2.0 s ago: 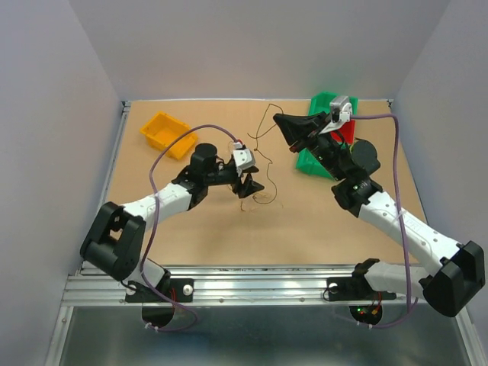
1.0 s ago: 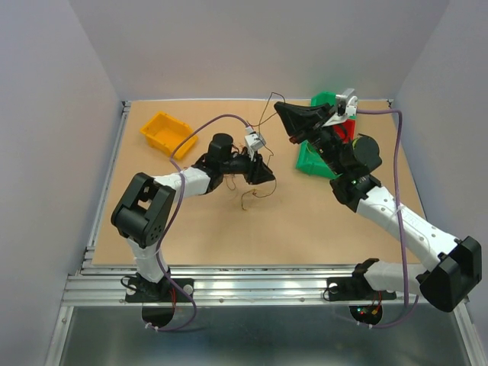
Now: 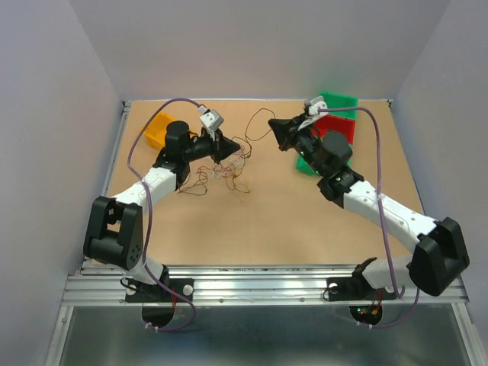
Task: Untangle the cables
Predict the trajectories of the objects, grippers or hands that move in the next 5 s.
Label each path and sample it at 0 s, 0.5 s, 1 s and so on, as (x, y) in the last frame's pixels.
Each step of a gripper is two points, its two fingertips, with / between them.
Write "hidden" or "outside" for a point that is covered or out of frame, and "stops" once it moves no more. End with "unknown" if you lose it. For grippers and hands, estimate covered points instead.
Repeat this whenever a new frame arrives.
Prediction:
dark brown cable: (251, 146) (247, 160) (242, 175) (235, 185) (236, 185) (236, 184) (236, 181) (237, 166) (242, 132) (246, 104) (245, 101)
yellow cable: (239, 185) (239, 184) (239, 185) (237, 187) (236, 186) (236, 186) (237, 186) (238, 176) (241, 153) (246, 139) (244, 127)
robot's left gripper: (240, 146)/(240, 146) (238, 145)/(238, 145) (239, 152)/(239, 152) (241, 154)/(241, 154) (241, 155)/(241, 155) (241, 155)/(241, 155) (241, 155)/(241, 155) (230, 144)/(238, 156) (230, 144)/(238, 160) (231, 147)/(240, 161) (235, 142)/(243, 154)
robot's right gripper: (269, 120)/(269, 120) (258, 142)/(258, 142) (247, 156)/(247, 155) (243, 161)/(244, 156) (239, 169)/(240, 160) (234, 180)/(234, 158) (234, 163)/(234, 163) (233, 154)/(233, 154) (243, 112)/(243, 112) (251, 81)/(251, 81) (251, 80)/(251, 80)

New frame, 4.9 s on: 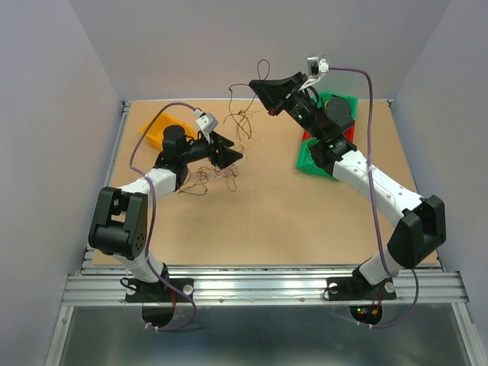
dark brown cable: (246, 101) (244, 101) (242, 101) (246, 99) (291, 91) (342, 93) (343, 107) (342, 112) (338, 119) (334, 125) (332, 128)
yellow cable: (244, 127) (243, 127) (241, 128) (237, 129) (221, 125) (197, 129) (199, 128) (202, 129) (204, 129) (206, 130) (209, 131)
robot's left gripper: (234, 143)/(243, 154) (237, 139)/(245, 151) (239, 135)/(246, 148) (239, 139)/(239, 139) (214, 135)/(214, 135) (199, 132)/(199, 132) (201, 134)/(201, 134) (204, 134)/(204, 134) (204, 132)/(204, 132) (206, 133)/(206, 133) (208, 134)/(208, 134)
robot's right gripper: (251, 80)/(251, 80) (251, 77)/(251, 77) (248, 78)/(248, 78) (243, 85)/(243, 85) (317, 61)/(317, 61) (332, 83)/(332, 83) (342, 103)/(342, 103) (344, 104)/(344, 104) (343, 121)/(343, 121) (338, 127)/(338, 127) (333, 126)/(344, 131)

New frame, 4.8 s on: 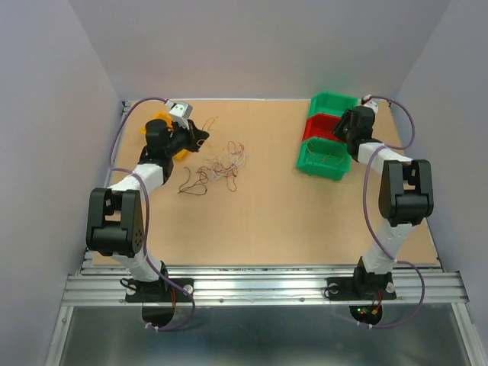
yellow cable: (207, 130) (211, 132) (217, 136) (232, 145) (238, 146) (247, 151) (281, 146) (320, 143) (316, 150) (321, 157) (323, 158)
robot's left gripper: (208, 133)/(208, 133) (210, 134)/(210, 134) (217, 136)/(217, 136) (230, 144)/(230, 144) (233, 143)/(233, 143) (243, 155)/(243, 155) (237, 146)/(246, 160) (232, 144)/(242, 156) stops
robot's right gripper: (335, 127)/(341, 130) (338, 114)/(355, 122) (313, 119)/(330, 122) (257, 135)/(269, 123) (244, 142)/(254, 130) (242, 141)/(244, 139) (270, 125)/(270, 125) (321, 117)/(321, 117) (328, 140)/(328, 140) (346, 149)/(346, 149) (346, 148)/(346, 148)

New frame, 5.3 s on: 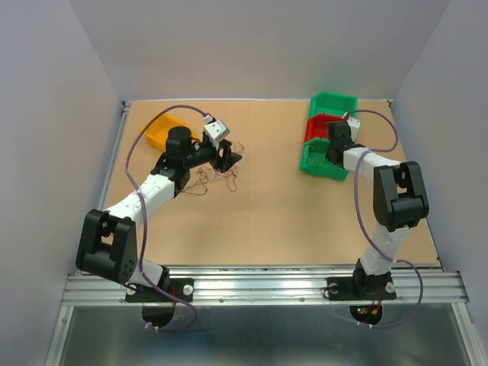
red cable: (231, 162) (231, 162) (231, 162) (231, 162) (230, 162) (230, 162) (230, 162) (230, 162) (230, 162) (231, 160) (247, 134)
red cable: (217, 174) (217, 174) (217, 174) (217, 174) (217, 174) (217, 174) (217, 174) (217, 174) (217, 174) (219, 173) (244, 156)
dark brown cable: (194, 183) (194, 183) (194, 183) (194, 183) (194, 183) (194, 183) (194, 183) (194, 183) (194, 183) (196, 182) (229, 174)
white cable: (235, 159) (235, 159) (235, 159) (235, 159) (234, 159) (233, 159) (233, 159) (233, 159) (233, 159) (234, 158) (241, 140)
white cable: (221, 170) (221, 170) (221, 170) (221, 170) (221, 170) (221, 170) (221, 170) (221, 170) (221, 170) (223, 169) (247, 160)
robot's left gripper: (232, 144)/(242, 156) (232, 143)/(242, 156) (223, 140)/(236, 151) (198, 132)/(213, 137) (204, 138)/(218, 143) (208, 141)/(221, 146) stops
robot's right gripper: (339, 156)/(339, 157) (337, 143)/(352, 148) (285, 156)/(303, 154) (246, 158)/(256, 155) (239, 151)/(248, 149) (251, 147)/(251, 147) (238, 144)/(248, 142) (231, 141)/(240, 139) (233, 145)/(237, 144) (234, 147)/(234, 147) (246, 120)/(246, 120)

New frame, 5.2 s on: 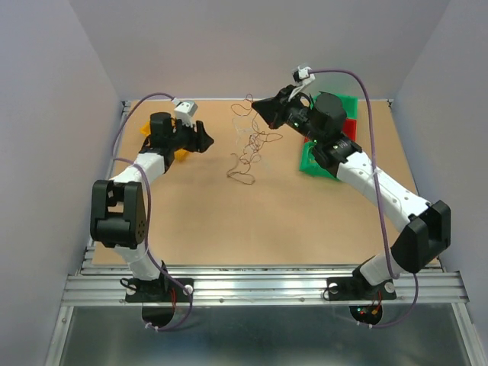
red cable: (252, 125) (246, 132) (243, 135) (244, 137) (265, 147) (291, 159) (292, 164) (266, 162) (260, 163) (253, 157) (238, 133)
red cable: (252, 150) (247, 161) (243, 164) (242, 163) (271, 186) (307, 214) (310, 225) (281, 216) (280, 216) (274, 211) (256, 188)
dark brown cable: (240, 172) (268, 180) (262, 181) (262, 181) (288, 204) (319, 233) (325, 244) (305, 236) (305, 236) (303, 233) (285, 218)
white cable: (243, 133) (236, 143) (235, 142) (235, 140) (237, 146) (238, 155) (243, 166) (248, 173) stops
white cable: (255, 156) (250, 168) (244, 169) (244, 169) (276, 193) (316, 222) (320, 227) (289, 208) (288, 208) (281, 205) (257, 191)
robot's left gripper: (202, 137)/(214, 141) (202, 131)/(215, 145) (216, 128)/(231, 138) (225, 127)/(225, 127) (188, 129)/(188, 129) (201, 132)/(201, 132) (218, 133)/(232, 145) (231, 145)/(242, 164) (263, 157)/(270, 179) (266, 163)/(266, 163) (248, 135)/(248, 135)
robot's right gripper: (251, 104)/(251, 104) (245, 110)/(245, 110) (238, 115)/(238, 115) (240, 116)/(240, 116) (327, 120)/(327, 120) (351, 138)/(351, 138) (289, 135)/(289, 135) (266, 135)/(266, 135) (256, 133)/(256, 133) (253, 131)/(256, 128) (240, 132)/(248, 121)

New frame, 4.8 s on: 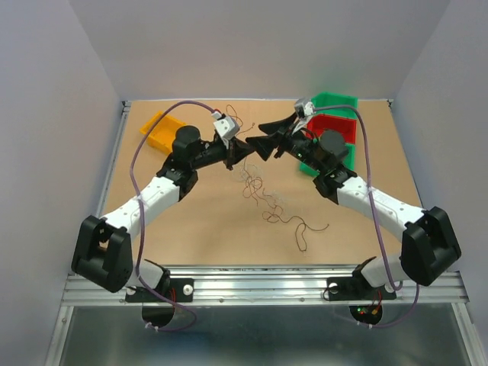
red cable: (245, 149) (228, 109) (213, 70) (190, 52) (150, 19) (172, 39) (191, 78) (180, 103) (173, 129) (170, 141) (165, 146)
red cable: (265, 204) (242, 165) (233, 150) (223, 144) (223, 151) (250, 156) (256, 180) (250, 192) stops
dark brown cable: (299, 229) (264, 202) (233, 185) (236, 194) (238, 198) (255, 203) (259, 216) (258, 226) stops
white cable: (271, 200) (237, 178) (227, 169) (228, 178) (223, 181) (245, 196) (254, 207) (256, 211) stops
orange bin: (169, 135) (169, 135) (169, 135) (169, 135) (169, 135) (169, 135) (169, 135) (169, 135) (168, 136) (165, 143) (163, 144)
robot's left gripper: (255, 149)/(255, 149) (241, 116)/(241, 116) (236, 64)/(236, 64) (212, 23)/(212, 23) outside (162, 2)/(162, 2) (189, 73)/(189, 73) (176, 89)/(176, 89) (167, 121)/(167, 121) (164, 140)/(164, 140) (158, 134)/(160, 136)
robot's right gripper: (246, 136)/(258, 125) (234, 115)/(241, 103) (217, 180)/(222, 164) (221, 169)/(221, 169) (226, 174)/(226, 174) (245, 176)/(245, 176) (250, 189)/(254, 180) (248, 196)/(258, 177) (248, 195)/(258, 176) (247, 196)/(257, 177) (244, 194)/(254, 176)

